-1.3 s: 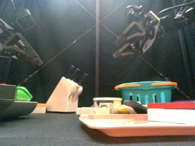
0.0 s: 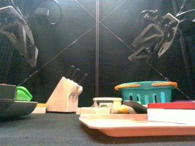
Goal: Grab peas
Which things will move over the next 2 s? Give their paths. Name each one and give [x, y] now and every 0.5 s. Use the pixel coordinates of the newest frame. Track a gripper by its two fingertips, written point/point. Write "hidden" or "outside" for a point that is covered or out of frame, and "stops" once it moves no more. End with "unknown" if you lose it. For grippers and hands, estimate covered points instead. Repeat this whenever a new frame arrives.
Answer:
left gripper: [25, 56]/[34, 66] [12, 66]/[24, 75] [2, 80]/[16, 86] [0, 92]/[12, 95] [2, 94]/[8, 95]
right gripper: [133, 45]/[129, 59] [133, 54]/[129, 67] [133, 62]/[129, 74] [132, 66]/[129, 78] [131, 67]/[128, 79]

